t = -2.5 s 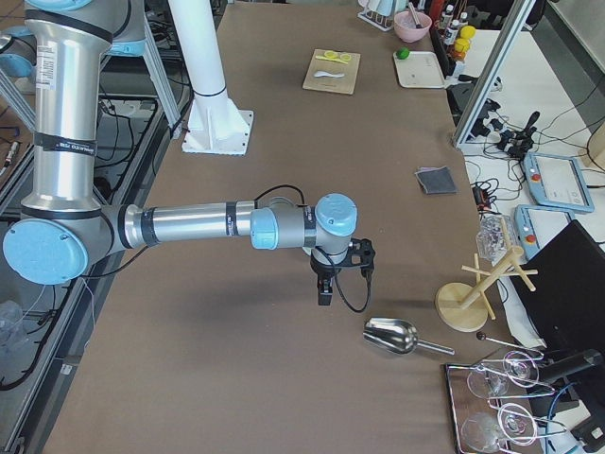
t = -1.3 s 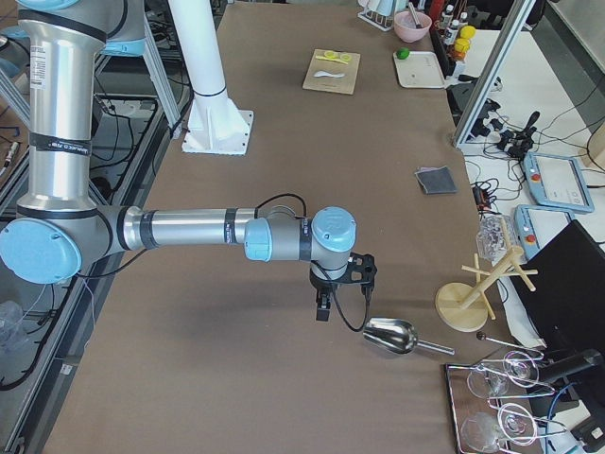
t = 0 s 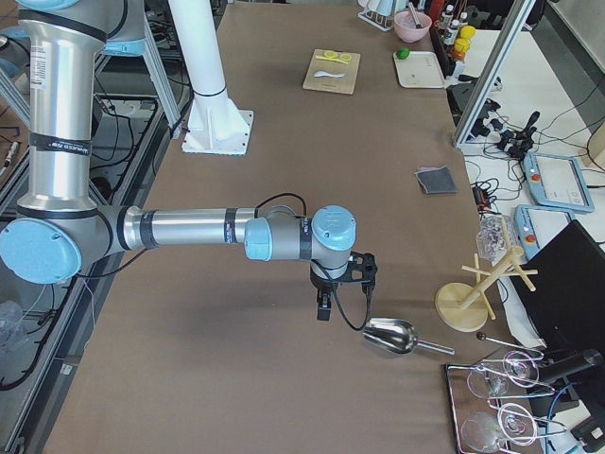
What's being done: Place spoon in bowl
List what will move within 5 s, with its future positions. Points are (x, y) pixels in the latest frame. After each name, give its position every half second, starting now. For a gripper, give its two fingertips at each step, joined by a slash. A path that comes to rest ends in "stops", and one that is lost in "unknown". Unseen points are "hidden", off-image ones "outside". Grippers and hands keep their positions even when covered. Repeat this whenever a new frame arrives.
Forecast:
light green bowl: hidden hidden hidden (319, 240) (319, 240) (319, 240) (319, 240) (326, 229) (336, 209) (349, 153) (349, 134)
robot's left gripper: outside outside outside (361, 5)/(354, 13) (364, 17)/(358, 25) (363, 20)/(358, 28) (363, 21)/(358, 29) (364, 21)/(358, 29) (364, 21)/(358, 29) (364, 22)/(358, 30) (362, 28)/(357, 35)
robot's right gripper: (325, 281)/(323, 314) (325, 279)/(324, 312) (334, 260)/(335, 291) (342, 233)/(347, 262) (343, 233)/(349, 260) (335, 236)/(339, 262) (328, 242)/(331, 266) (327, 245)/(328, 251) (339, 206)/(338, 208) (342, 158)/(342, 159) (347, 133)/(346, 134)

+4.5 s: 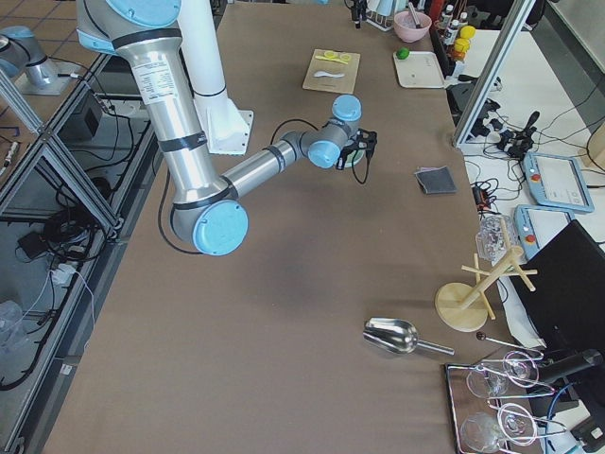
light green bowl: (349, 153) (349, 135) (348, 124) (345, 128) stops
robot's left gripper: (364, 22)/(358, 29) (362, 28)/(357, 35) (353, 53)/(349, 60) (342, 61)/(340, 69) (334, 64)/(331, 74) (327, 66)/(324, 76) (324, 66)/(321, 76) (324, 70)/(322, 77) (323, 75)/(322, 78) (323, 69)/(322, 72) (332, 77)/(331, 79)
robot's right gripper: (342, 159)/(342, 159) (347, 133)/(346, 134) (344, 131)/(344, 132) (344, 125)/(341, 133) (348, 119)/(344, 137) (355, 129)/(353, 149) (358, 146)/(357, 167) (355, 163)/(354, 187) (361, 176)/(360, 202) (361, 175)/(360, 202) (345, 202)/(344, 230)

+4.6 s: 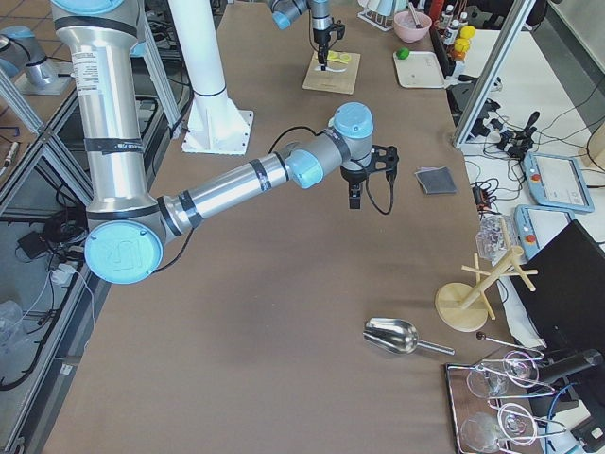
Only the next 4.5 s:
white spoon: (330, 69) (338, 87) (342, 102) (347, 116) (353, 131) stops
robot's left gripper: (325, 68)/(323, 71) (334, 84)/(333, 86) (337, 103)/(337, 106) (341, 115)/(341, 118) (347, 107)/(346, 114) (345, 88)/(343, 95) (356, 43)/(348, 54) outside/(351, 10) outside outside
robot's right gripper: (358, 178)/(357, 205) (339, 212)/(338, 241) (312, 250)/(313, 282) (307, 258)/(307, 290) (304, 262)/(304, 295) (289, 285)/(291, 319) (264, 313)/(264, 351) (265, 315)/(264, 354) (284, 304)/(282, 341) (299, 290)/(297, 325)

